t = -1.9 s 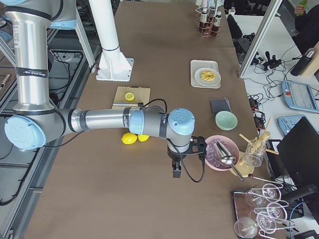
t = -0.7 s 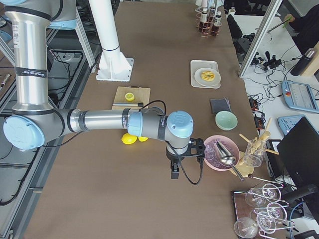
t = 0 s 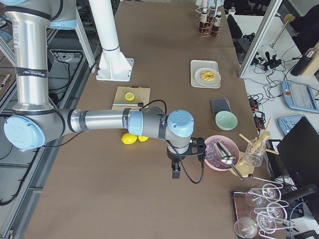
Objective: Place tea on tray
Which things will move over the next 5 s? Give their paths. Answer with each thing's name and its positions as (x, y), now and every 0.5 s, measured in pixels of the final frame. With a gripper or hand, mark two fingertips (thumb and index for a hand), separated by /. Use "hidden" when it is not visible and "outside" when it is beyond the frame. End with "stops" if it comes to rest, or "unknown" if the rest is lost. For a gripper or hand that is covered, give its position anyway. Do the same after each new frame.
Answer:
reacher tool with green handle: (280, 34) (279, 35) (279, 36) (281, 39) (283, 41) stops
hand on the left: (290, 18)/(286, 21) (289, 18)/(285, 20) (289, 18)/(284, 21) (292, 24)/(288, 27) (294, 29)/(290, 32) (296, 30)/(292, 33) (295, 31)/(292, 34) (295, 31)/(292, 34) outside outside outside
robot's left gripper: outside outside outside outside outside outside outside outside outside/(188, 2) (191, 2)/(193, 7) (197, 8)/(198, 13)

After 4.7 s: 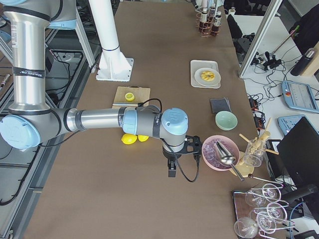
dark tea bottle with white cap: (203, 20) (203, 20) (203, 20) (203, 20) (203, 20) (203, 20) (203, 20) (205, 16) (207, 9) (208, 1) (207, 7)
robot's left gripper: (193, 5)/(195, 10) (198, 10)/(200, 15) (199, 11)/(200, 16) (199, 10)/(200, 16) (201, 9)/(202, 14) (201, 9)/(202, 14) (202, 11)/(203, 13) (205, 7)/(205, 9) outside outside outside
robot's right gripper: (172, 154)/(172, 173) (171, 155)/(171, 173) (171, 155)/(171, 174) (171, 155)/(171, 173) (171, 155)/(171, 174) (171, 155)/(171, 174) (170, 156)/(170, 174) (169, 156)/(168, 175) (168, 157)/(168, 176) (167, 157)/(167, 176) (166, 158)/(166, 177)

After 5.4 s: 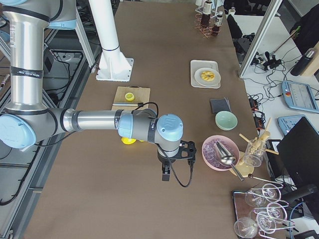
dark tea bottle with white cap: (206, 13) (199, 27) (191, 42) (184, 53) (181, 55) (177, 58) (175, 60) (175, 60) (174, 62) stops
robot's left gripper: (208, 1)/(208, 3) (196, 23)/(197, 25) (190, 35)/(191, 37) (183, 42)/(183, 45) (180, 45)/(179, 47) (176, 47)/(176, 49) (175, 48)/(175, 51) (174, 48)/(174, 51) (174, 49)/(173, 52) (173, 45)/(173, 52) (176, 39)/(175, 45)

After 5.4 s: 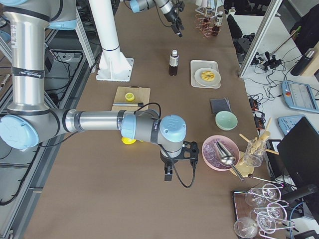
robot's left gripper: (183, 30)/(182, 36) (189, 17)/(189, 23) (188, 6)/(189, 12) outside/(186, 4) outside outside outside stops
robot's right gripper: (169, 157)/(168, 176) (177, 148)/(176, 167) (184, 134)/(184, 151) (186, 117)/(187, 132) (190, 85)/(191, 98) (184, 61)/(185, 72) (180, 50)/(179, 60) (174, 43)/(173, 52) (171, 46)/(171, 54) (174, 49)/(174, 56) (175, 49)/(175, 56)

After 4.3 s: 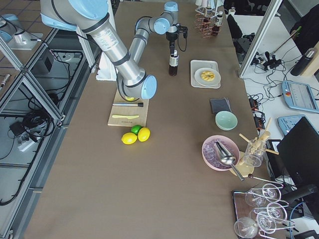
dark tea bottle with white cap: (173, 63) (173, 63) (173, 63) (174, 63) (176, 59) (179, 56) (185, 54) (196, 54) (207, 53) stops
robot's right gripper: (172, 49)/(172, 57) (175, 48)/(175, 56) (175, 50)/(175, 56) (175, 51)/(175, 55) (175, 52)/(175, 55) (177, 48)/(177, 51) (187, 38)/(187, 40) (202, 38)/(202, 40) (209, 41)/(210, 44) stops

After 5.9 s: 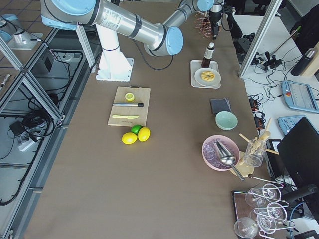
robot's left gripper: outside/(187, 1) outside/(188, 1) outside/(188, 0) outside/(189, 1) outside/(189, 1) outside/(186, 1) outside stops
robot's right gripper: (212, 33)/(214, 40) (208, 40)/(211, 47) (200, 78)/(206, 86) (195, 111)/(203, 122) (186, 130)/(191, 145) (178, 139)/(182, 156) (179, 153)/(183, 170) (181, 153)/(183, 171) (182, 152)/(185, 170) stops

